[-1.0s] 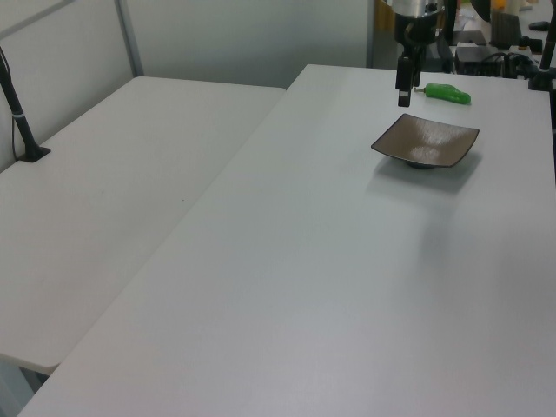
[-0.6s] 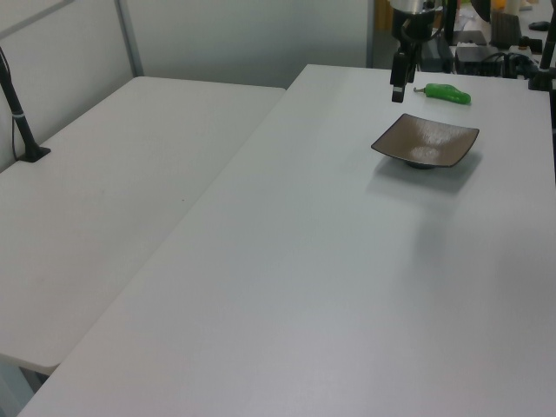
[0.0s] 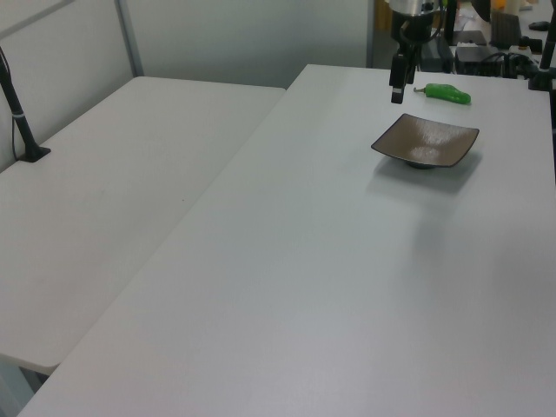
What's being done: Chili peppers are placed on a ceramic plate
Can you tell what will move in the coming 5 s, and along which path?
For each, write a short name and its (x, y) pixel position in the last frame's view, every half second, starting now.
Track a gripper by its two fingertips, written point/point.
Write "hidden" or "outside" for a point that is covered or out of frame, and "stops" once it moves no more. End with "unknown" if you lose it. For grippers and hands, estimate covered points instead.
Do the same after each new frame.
gripper: (409, 86)/(399, 103) (418, 69)/(405, 87) (416, 59)/(400, 78) (419, 51)/(404, 71) (427, 61)/(410, 80) (447, 60)/(429, 76) (448, 72)/(429, 86) (454, 79)/(436, 94) (461, 82)/(443, 97) (458, 85)/(441, 99) (447, 94)/(441, 99)

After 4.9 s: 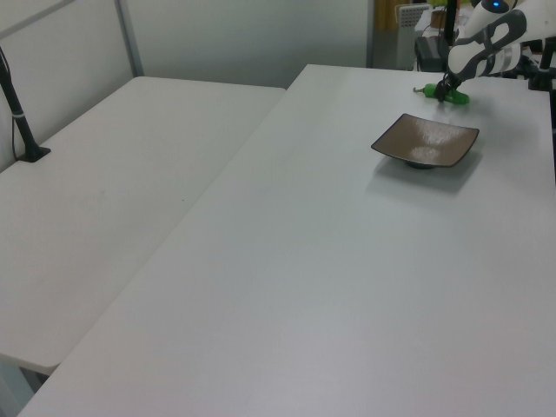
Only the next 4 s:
green chili pepper: (445, 94) (440, 89) (432, 81) (424, 86) (416, 96) (417, 131) (418, 141) stops
gripper: (451, 92)/(440, 101) (443, 91)/(437, 96) (432, 84)/(426, 88) (434, 80)/(429, 84) (417, 103)/(412, 106) (421, 120)/(415, 124) (426, 112)/(413, 121) (422, 89)/(409, 97) (421, 76)/(411, 88)

